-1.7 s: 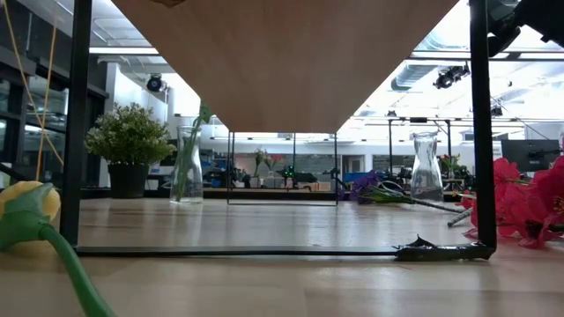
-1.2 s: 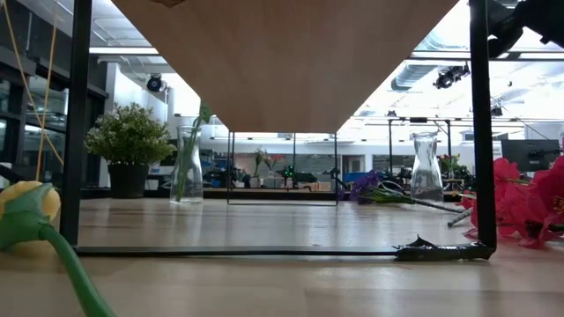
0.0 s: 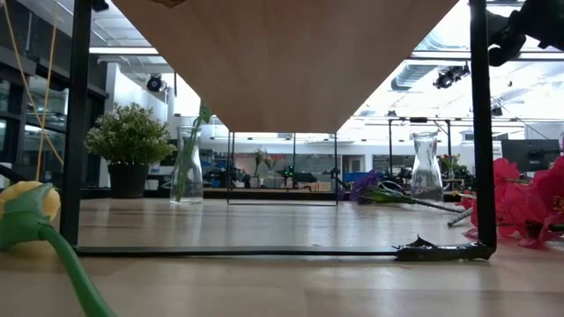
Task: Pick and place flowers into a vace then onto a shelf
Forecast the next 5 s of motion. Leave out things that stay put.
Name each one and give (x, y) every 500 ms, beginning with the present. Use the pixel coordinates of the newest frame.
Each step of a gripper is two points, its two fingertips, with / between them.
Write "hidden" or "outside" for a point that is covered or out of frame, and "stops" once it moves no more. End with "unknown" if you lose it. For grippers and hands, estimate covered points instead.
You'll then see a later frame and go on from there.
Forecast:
dark red tulip: (175, 31) (171, 44) (167, 57) (168, 66) (171, 74) (173, 82) (174, 83) (174, 81) (180, 80) (186, 85) (189, 100)
robot's left gripper: (179, 24)/(179, 24) (173, 48)/(173, 48) (173, 54)/(173, 54) (180, 61)/(180, 61) (184, 73)/(184, 73) (184, 77)/(184, 77) (188, 84)/(188, 84) (184, 76)/(184, 76) (172, 57)/(172, 57) (192, 62)/(192, 62) (199, 78)/(199, 78)
robot's right gripper: outside/(470, 8) outside/(470, 11) outside/(469, 12) outside/(468, 14) outside/(467, 13) outside/(467, 14) outside/(467, 12) outside/(461, 17) stops

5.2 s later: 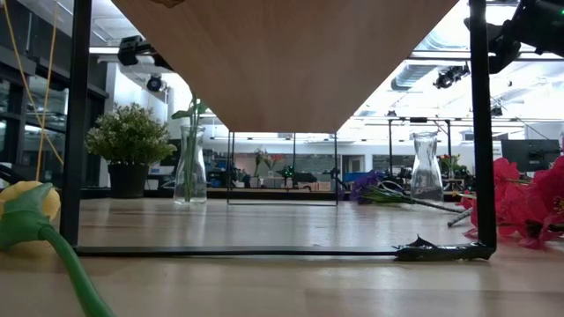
dark red tulip: (190, 106) (191, 119) (167, 122) stops
robot's left gripper: (198, 81)/(204, 80) (199, 89)/(210, 86) (202, 95)/(213, 91) (218, 37)/(228, 29) outside outside outside outside (8, 49)/(48, 43) (28, 139)/(70, 131) (28, 169)/(70, 162)
robot's right gripper: outside/(461, 19) outside/(462, 16) outside/(463, 12) outside/(464, 9) outside/(465, 7) outside/(465, 6) outside/(467, 2) outside outside stops

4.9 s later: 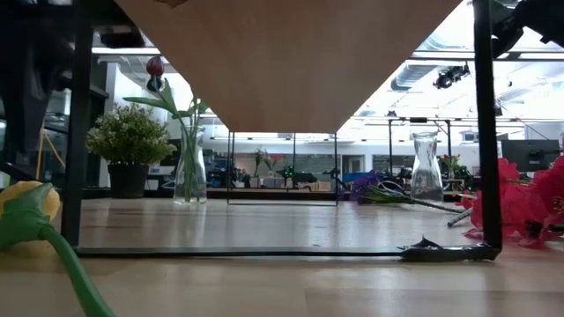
yellow rose: (46, 241) (33, 245) (17, 249) (12, 234) (9, 217) (7, 210) (5, 204) (12, 163) (32, 70) (44, 35) hidden
wooden shelf with black metal legs: (284, 114) (292, 114) (300, 114) stops
robot's left gripper: (14, 155)/(58, 148) (16, 210)/(60, 205) outside/(46, 222) outside/(39, 222) outside/(20, 221) outside/(13, 220) outside outside/(4, 189) (96, 78)/(99, 78) (103, 40)/(106, 40) outside

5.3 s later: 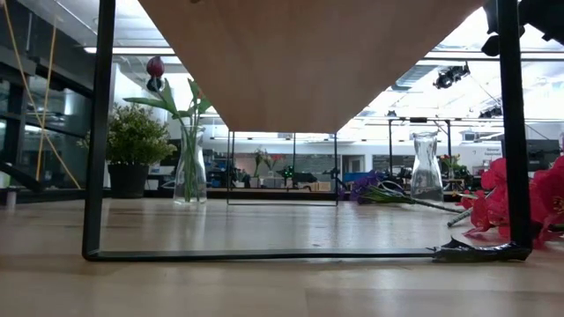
yellow rose: hidden hidden hidden hidden (201, 75) (199, 64) (194, 57) (201, 48) (202, 53) (202, 63) (205, 85)
robot's left gripper: outside outside outside (207, 26)/(208, 26) (205, 25)/(207, 25) (205, 15)/(206, 15) (207, 21)/(208, 21) (210, 35)/(212, 35) (210, 39)/(214, 41) (209, 50)/(216, 52) (212, 58)/(219, 59)
robot's right gripper: outside outside outside/(477, 4) outside/(479, 13) outside/(479, 16) outside/(480, 17) outside/(480, 18) outside/(479, 19) outside/(477, 17) stops

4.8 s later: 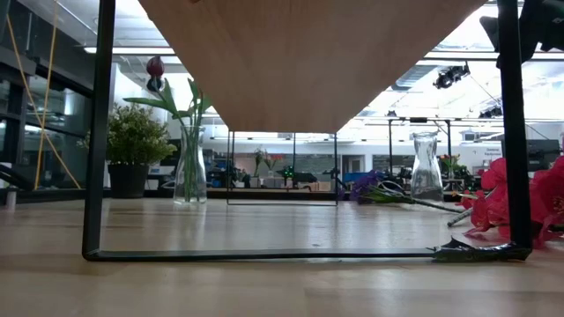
yellow rose: (204, 75) (206, 101) (205, 110) (204, 120) (203, 125) stops
robot's left gripper: (210, 56)/(217, 58) (216, 57)/(223, 58) (220, 58)/(227, 59) (221, 61)/(228, 62) outside outside outside outside outside outside outside
robot's right gripper: outside/(477, 16) outside/(476, 13) outside/(475, 10) outside/(475, 9) outside outside outside outside outside outside outside

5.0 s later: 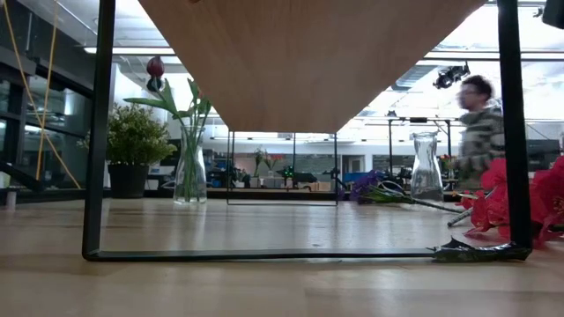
bunch of pink-red flowers: (525, 203) (525, 203) (525, 203) (525, 203) (525, 203) (525, 203) (525, 203) (525, 203) (525, 203) (520, 199) (513, 185)

